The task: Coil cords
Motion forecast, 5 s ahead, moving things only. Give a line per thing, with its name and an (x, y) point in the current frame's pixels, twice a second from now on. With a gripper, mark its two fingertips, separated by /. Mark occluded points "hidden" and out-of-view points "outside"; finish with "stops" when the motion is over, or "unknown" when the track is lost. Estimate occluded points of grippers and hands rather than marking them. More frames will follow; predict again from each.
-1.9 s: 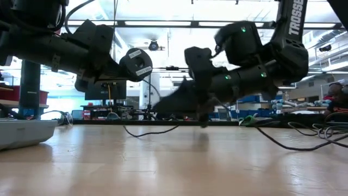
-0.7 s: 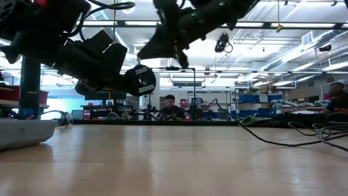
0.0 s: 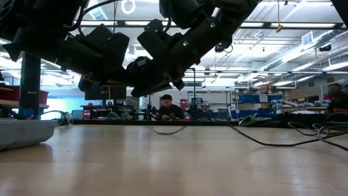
black spool with white labels: (140, 72) (133, 69) (132, 67) (133, 65) (134, 63) (134, 65) (135, 67) (132, 71) (134, 70) (135, 68) (135, 67)
black cord: (247, 137) (249, 138) (249, 137) (249, 137) (250, 138) (259, 137) (270, 135) (266, 126) (256, 130) stops
robot's left gripper: (137, 83)/(137, 83) (128, 81)/(128, 81) (129, 77)/(129, 77) (130, 76)/(130, 76) (130, 74)/(130, 74) (131, 75)/(131, 75) (130, 78)/(130, 78) (127, 83)/(127, 83) (130, 80)/(130, 80) stops
robot's right gripper: (134, 94)/(136, 95) (147, 108)/(150, 110) (137, 118)/(141, 118) (132, 114)/(136, 114) (136, 121)/(137, 121) (166, 124)/(167, 124) (177, 74)/(177, 74) (147, 31)/(147, 31) (122, 67)/(122, 67) (134, 100)/(135, 101) (146, 119)/(148, 120)

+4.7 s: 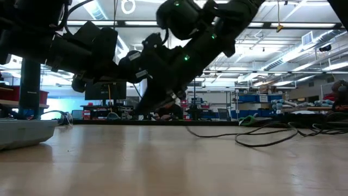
robot's right gripper: (137, 113)/(139, 113) (156, 112)/(158, 113) (161, 109)/(164, 112) (161, 108)/(164, 112) (158, 98)/(162, 102) (161, 107)/(163, 110) (164, 116)/(166, 120) (167, 107)/(168, 111) (168, 83)/(169, 87) (164, 85)/(166, 93) (165, 86)/(168, 95)

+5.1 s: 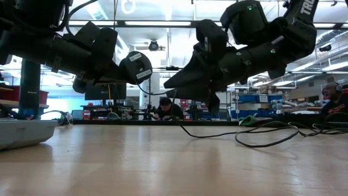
robot's right gripper: (165, 87)/(167, 95) (156, 89)/(159, 95) (159, 95)/(162, 101) (161, 99)/(162, 99) (163, 104)/(164, 105) (152, 99)/(155, 106) (154, 103)/(157, 110) (152, 90)/(154, 98) (154, 98)/(156, 104) (157, 109)/(157, 109) (161, 111)/(161, 111)

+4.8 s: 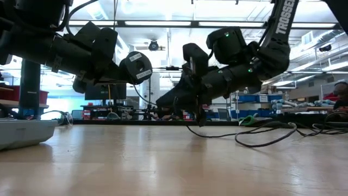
black spool with white labels: (135, 68) (135, 69) (135, 68) (135, 68) (137, 63) (138, 59) (139, 60) (139, 67) stops
black cord: (257, 131) (257, 131) (257, 131) (257, 130) (257, 130) (258, 129) (259, 128) (251, 125) (239, 124) (236, 126) (237, 125)
robot's left gripper: (131, 79)/(131, 79) (131, 80)/(131, 80) (131, 79)/(131, 79) (131, 79)/(131, 79) (133, 73)/(133, 73) (135, 68)/(135, 68) (135, 73)/(135, 73) (135, 78)/(135, 78) (134, 80)/(134, 80) (135, 78)/(135, 78) (135, 77)/(135, 77)
robot's right gripper: (158, 104)/(158, 104) (171, 129)/(171, 129) (181, 115)/(181, 115) (174, 101)/(176, 103) (176, 104)/(181, 109) (177, 106)/(180, 109) (190, 108)/(190, 108) (177, 52)/(177, 52) (131, 44)/(131, 44) (136, 91)/(137, 91) (148, 108)/(153, 109)

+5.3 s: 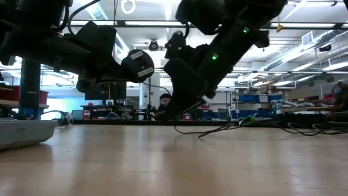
black spool with white labels: (138, 66) (138, 66) (138, 65) (139, 60) (140, 54) (141, 50) (141, 51) (141, 51) (141, 52) (141, 54) (141, 55)
robot's left gripper: (134, 77)/(134, 77) (134, 77)/(134, 77) (134, 76)/(134, 76) (135, 73)/(135, 73) (137, 67)/(137, 67) (139, 62)/(139, 62) (138, 63)/(138, 63) (138, 63)/(138, 63) (138, 64)/(138, 64) (137, 67)/(137, 67) (137, 67)/(137, 67)
robot's right gripper: (165, 118)/(170, 118) (167, 96)/(172, 102) (163, 108)/(168, 111) (167, 114)/(168, 115) (166, 113)/(167, 113) (164, 108)/(165, 108) (162, 106)/(163, 106) (163, 108)/(165, 109) (153, 116)/(156, 116) (157, 122)/(160, 122) (158, 121)/(159, 121)

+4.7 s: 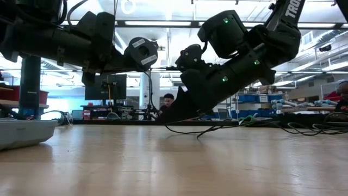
black spool with white labels: (141, 54) (141, 56) (140, 61) (139, 68) (138, 73) (139, 71) (139, 71) (139, 70) (140, 66) stops
black cord: (236, 125) (238, 125) (238, 124) (237, 123) (234, 123) (232, 123) (232, 124) (232, 124) (232, 123) (237, 122) (244, 118)
robot's left gripper: (137, 67)/(137, 67) (138, 68)/(138, 68) (137, 72)/(137, 72) (134, 85)/(134, 85) (134, 84)/(134, 84) (134, 82)/(134, 82) (135, 82)/(135, 82) (135, 81)/(135, 81) (137, 76)/(137, 76) (138, 74)/(138, 74) (138, 77)/(138, 77)
robot's right gripper: (157, 122)/(160, 122) (163, 122)/(163, 122) (186, 87)/(186, 88) (152, 53)/(152, 53) (124, 76)/(124, 76) (136, 103)/(139, 103) (149, 104)/(153, 105) (149, 90)/(153, 93) (152, 107)/(156, 108) (157, 113)/(158, 113) (179, 104)/(179, 105)

